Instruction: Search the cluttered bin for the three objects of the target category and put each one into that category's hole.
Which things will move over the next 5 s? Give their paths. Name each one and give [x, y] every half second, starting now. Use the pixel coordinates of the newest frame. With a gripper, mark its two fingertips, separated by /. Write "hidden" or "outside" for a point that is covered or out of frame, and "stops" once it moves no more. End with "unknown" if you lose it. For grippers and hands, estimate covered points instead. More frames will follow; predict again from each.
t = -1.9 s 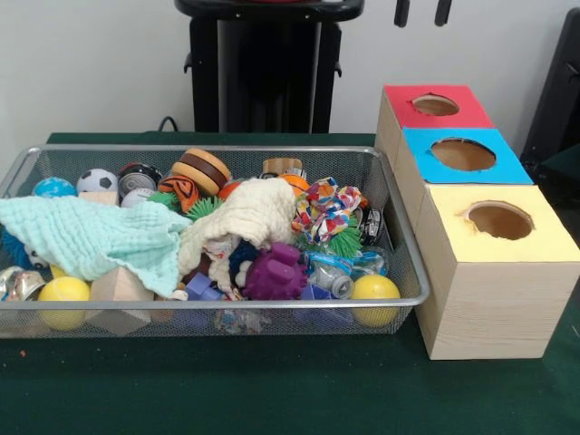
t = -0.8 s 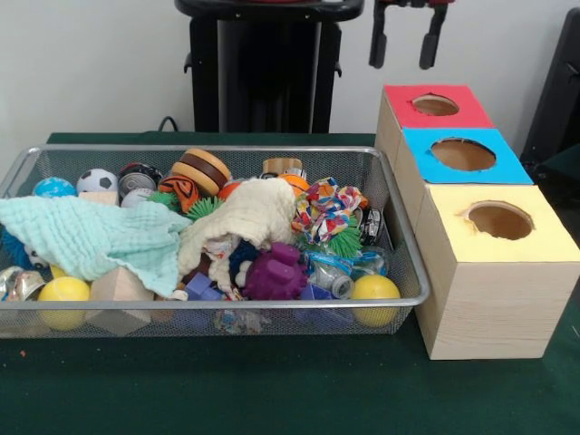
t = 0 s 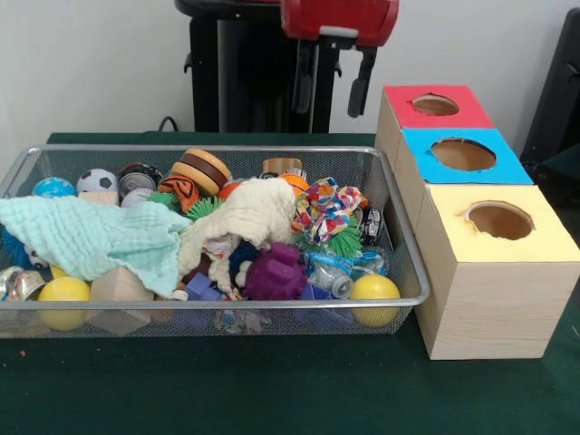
gripper: [344, 115]/[305, 112] [367, 167]/[329, 166] [392, 195]/[356, 196] [382, 209]/[348, 209] [343, 223]/[310, 222] [326, 236]/[294, 235] [348, 260]/[315, 261] [377, 257]/[342, 258] [404, 252]/[370, 255] [393, 253]/[360, 255] [366, 268]/[331, 267]

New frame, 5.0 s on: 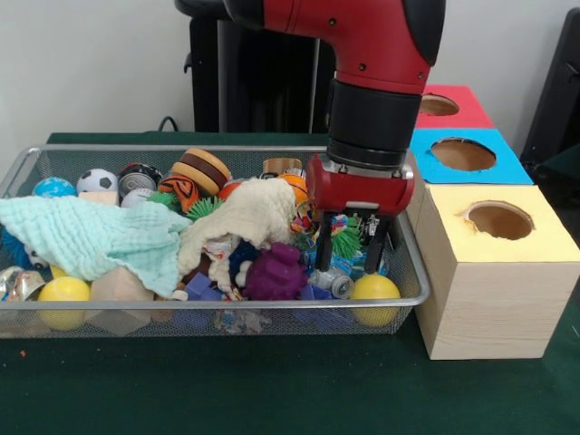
clear plastic bottle with blue label: [324, 269] [320, 268] [319, 266] [324, 256] [329, 262] [331, 263] [331, 263] [331, 262] [332, 259] [328, 262] [326, 263]
blue toy building block: [323, 307] [320, 307] [320, 304] [330, 285] [330, 297] [330, 298] stops
gripper: [366, 267]/[331, 267] [337, 297]/[303, 296] [324, 306]/[290, 306] [332, 289]/[298, 290] [346, 279]/[310, 281] [357, 284]/[321, 285] [364, 274]/[330, 276] [354, 262]/[322, 264] [347, 274]/[316, 277] [335, 286]/[305, 288] [328, 290]/[310, 291]

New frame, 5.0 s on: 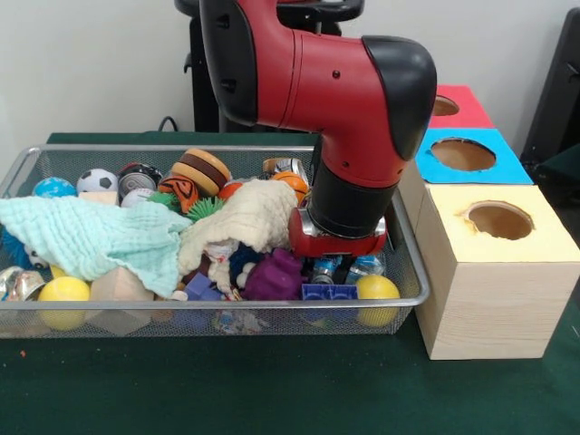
clear plastic bottle with blue label: [326, 263] [331, 259] [355, 222] [369, 191] [378, 157] [396, 132] [393, 120] [377, 127] [362, 121] [361, 101] [400, 86]
multicolored crumpled wrapper: [319, 209] [325, 201] [336, 183] [345, 161] [361, 126] [378, 94] [360, 77] [351, 112] [349, 127] stops
gripper: [327, 290]/[310, 292] [337, 282]/[320, 283] [369, 246]/[352, 246] [385, 216]/[366, 213] [387, 183]/[368, 181] [412, 156]/[394, 154] [405, 137]/[388, 134] [406, 136]/[389, 131] [365, 137]/[346, 130] [367, 115]/[349, 110] [412, 99]/[392, 94]

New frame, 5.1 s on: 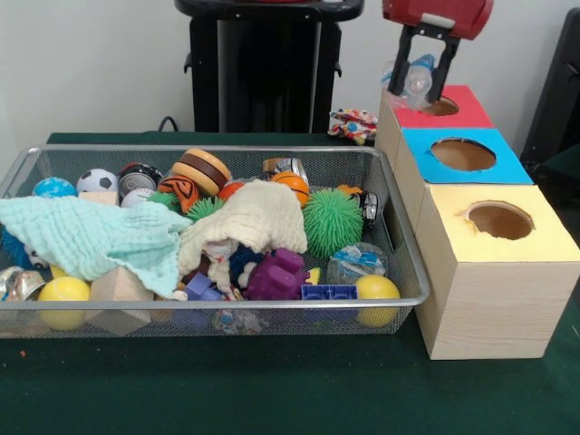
clear plastic bottle with blue label: [409, 83] [459, 81] [483, 94] [476, 125] [471, 134] [469, 144] [468, 149] [466, 149] stops
gripper: [413, 99]/[393, 94] [466, 93]/[446, 90] [496, 102]/[476, 100] [487, 132]/[467, 130] [480, 149]/[461, 146] [486, 150]/[455, 145] [490, 150]/[457, 144] [488, 149]/[454, 143] [475, 147]/[443, 140] stops

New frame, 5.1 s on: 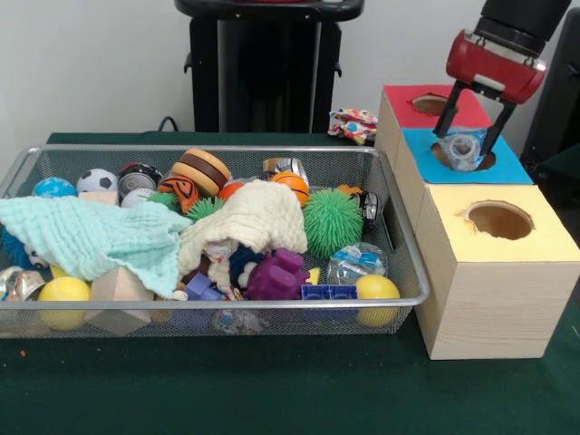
clear plastic bottle with blue label: [462, 149] [460, 148] [448, 143] [455, 143] [454, 146] [458, 144] [492, 121] [507, 111] [484, 108] [460, 100] [446, 96]
gripper: [473, 148]/[442, 135] [472, 146]/[442, 132] [449, 141]/[420, 123] [448, 159]/[417, 145] [441, 177]/[411, 167] [446, 174]/[415, 165] [477, 149]/[444, 140] [513, 128]/[481, 120] [479, 130]/[446, 120] [453, 116]/[421, 102] [441, 115]/[412, 99]

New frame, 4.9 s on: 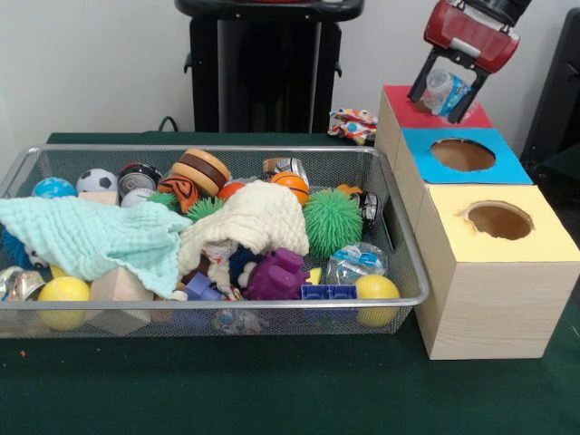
clear plastic bottle with blue label: [449, 96] [430, 98] [432, 96] [439, 100] [439, 107] [440, 110] [441, 109] [456, 107] [475, 113] [472, 126] [463, 134]
gripper: [446, 114]/[417, 98] [423, 117]/[395, 99] [424, 115]/[395, 97] [431, 116]/[402, 98] [428, 125]/[401, 106] [425, 131]/[398, 111] [429, 126]/[401, 106] [441, 118]/[412, 98] [472, 124]/[441, 103] [464, 139]/[433, 118] [454, 147]/[424, 126]

